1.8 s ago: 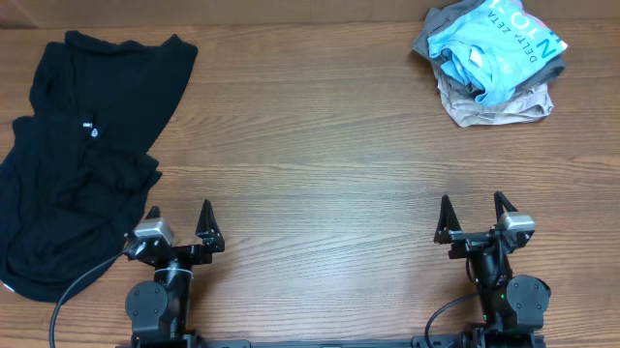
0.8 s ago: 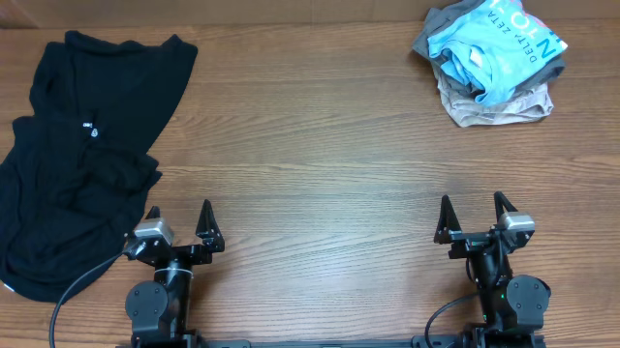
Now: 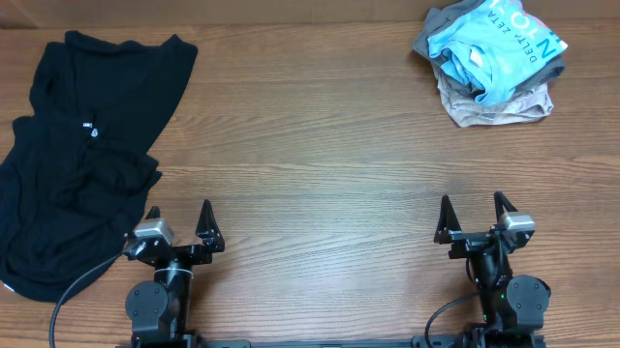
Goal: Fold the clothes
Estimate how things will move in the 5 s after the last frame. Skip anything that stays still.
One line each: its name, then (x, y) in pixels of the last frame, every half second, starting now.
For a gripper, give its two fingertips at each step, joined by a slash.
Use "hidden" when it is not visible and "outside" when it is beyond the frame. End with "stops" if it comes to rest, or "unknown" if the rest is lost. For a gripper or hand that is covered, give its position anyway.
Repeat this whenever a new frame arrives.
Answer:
robot's left gripper: (158, 208)/(206, 201) (158, 208)/(206, 201) (158, 208)/(206, 201) (158, 208)/(206, 201) (158, 208)/(206, 201) (154, 209)/(203, 201) (156, 209)/(205, 202) (142, 189)/(198, 182) (154, 157)/(208, 154) (155, 187)/(199, 170) (110, 205)/(146, 179)
robot's right gripper: (445, 197)/(495, 193) (445, 197)/(495, 193) (445, 197)/(495, 193) (445, 197)/(495, 193) (445, 197)/(495, 193) (445, 197)/(495, 193) (440, 198)/(490, 191) (436, 182)/(484, 169) (408, 134)/(442, 127) (386, 140)/(406, 137) (365, 146)/(388, 141)

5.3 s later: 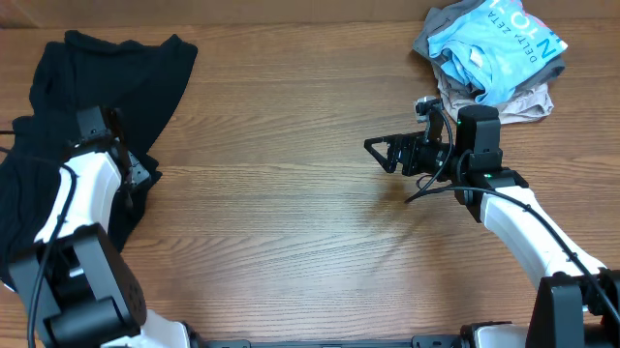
black T-shirt with white logo: (108, 130) (108, 130) (157, 87) (205, 51) (253, 59) (280, 62) (276, 58) (292, 69) (301, 99) (284, 143) (276, 160)
robot's left gripper: (106, 198)/(129, 183) (118, 177)/(118, 177) (139, 75)/(139, 75) outside outside outside outside outside outside (106, 97)/(107, 98) (117, 73)/(117, 73)
robot's right gripper: (366, 145)/(388, 140) (372, 139)/(388, 136) (380, 141)/(391, 140) (380, 121)/(398, 116) (365, 122)/(383, 113) (307, 144)/(331, 118) (284, 131)/(307, 108) (329, 121)/(329, 121) (433, 131)/(433, 131) (483, 171)/(484, 171) (442, 128)/(443, 128)

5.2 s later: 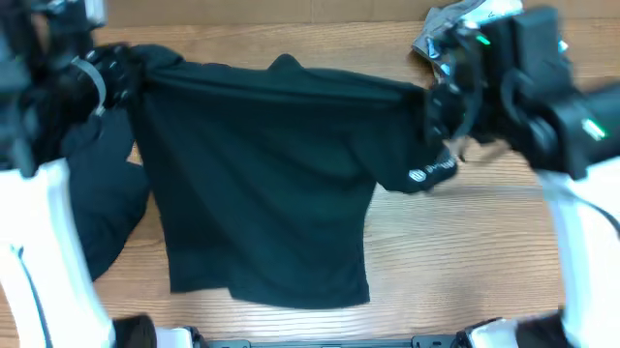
black T-shirt with white logo: (273, 166) (277, 151) (279, 147) (278, 151) (278, 154) (278, 154) (278, 154) (278, 154) (321, 173) (367, 184) (386, 189)
robot's left gripper: (142, 60)/(142, 60) (201, 46)/(202, 46) (169, 48)/(216, 45) (130, 62)/(195, 53) (133, 145)/(195, 129) (168, 211)/(218, 196) (178, 225)/(225, 210) (177, 220)/(223, 205) (178, 210)/(224, 196) (191, 174)/(236, 162) (223, 125)/(264, 128)
robot's right gripper: (413, 107)/(413, 107) (386, 53)/(386, 53) (372, 53)/(417, 52) (412, 87)/(470, 87) (402, 143)/(455, 152) (358, 218)/(400, 218) (351, 247)/(373, 245) (366, 249)/(367, 249) (459, 235)/(460, 236) (531, 188)/(546, 210) (487, 163)/(511, 181)

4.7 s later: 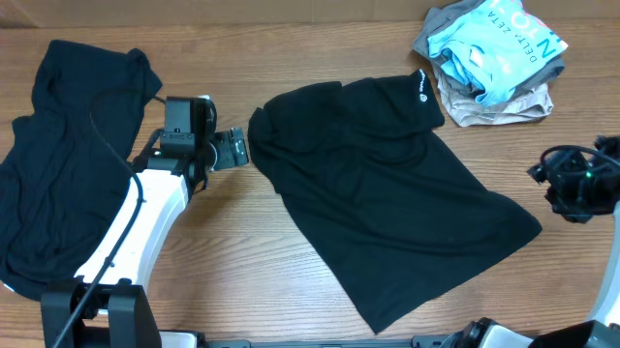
black T-shirt with white logo: (386, 189) (386, 189) (384, 189) (360, 196) (346, 200) stops
robot's left gripper: (198, 149)/(240, 140) (245, 127)/(281, 136) (249, 140)/(249, 140) (205, 142)/(205, 142) (249, 102)/(277, 99) (213, 135)/(257, 128) (198, 131)/(214, 123) (201, 144)/(228, 131) (198, 135)/(220, 126) (199, 131)/(216, 123) (205, 126)/(214, 122)
robot's right gripper: (526, 170)/(545, 192) (481, 163)/(506, 181) (481, 164)/(506, 182) (481, 164)/(506, 182) (480, 166)/(506, 184) (481, 165)/(508, 182) (482, 162)/(509, 179) stops

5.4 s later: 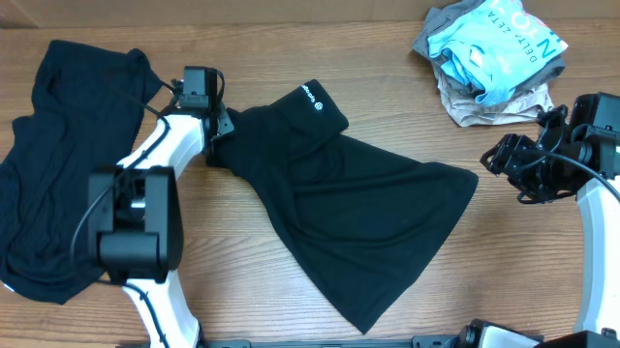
black T-shirt with white logo: (344, 196) (334, 191) (329, 189) (329, 189) (329, 189) (328, 189) (327, 189) (327, 189) (327, 189) (318, 163) (310, 142)
robot's left gripper: (208, 125)/(208, 125) (173, 88)/(173, 88) (171, 93)/(172, 92) (175, 93)/(175, 93) (175, 95)/(176, 95) (176, 102)/(176, 102) (176, 104)/(177, 103) (176, 108)/(178, 107) (176, 108)/(178, 108) (175, 107)/(176, 107) (92, 69)/(92, 69)
robot's right gripper: (482, 160)/(509, 177) (458, 184)/(485, 200) (363, 248)/(393, 247) (329, 301)/(361, 289) (336, 303)/(359, 294) (333, 320)/(360, 308) (340, 312)/(360, 307) (334, 313)/(355, 306) (339, 316)/(356, 310) (362, 286)/(363, 286) (475, 128)/(476, 128)

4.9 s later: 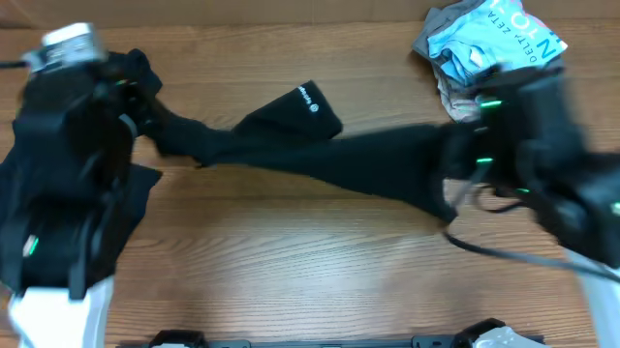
black T-shirt with white logo: (310, 143) (307, 170) (299, 136) (287, 57) (283, 79) (276, 106) (286, 119) (294, 141) (303, 162) (300, 157) (297, 151)
robot's left gripper: (112, 70)/(112, 70) (31, 87)/(31, 87) outside outside (149, 46)/(150, 46) (188, 117)/(189, 117) (198, 152)/(199, 152) (200, 220)/(201, 220) (198, 200)/(198, 200) (198, 151)/(198, 151) (186, 129)/(186, 129)
robot's right gripper: (449, 139)/(450, 139) (512, 129)/(513, 129) (436, 8)/(437, 8) outside (430, 45)/(430, 45) (416, 110)/(416, 110) (435, 138)/(436, 138) (433, 232)/(437, 233) (422, 227)/(423, 227) (420, 194)/(421, 195) (414, 189)/(414, 189)

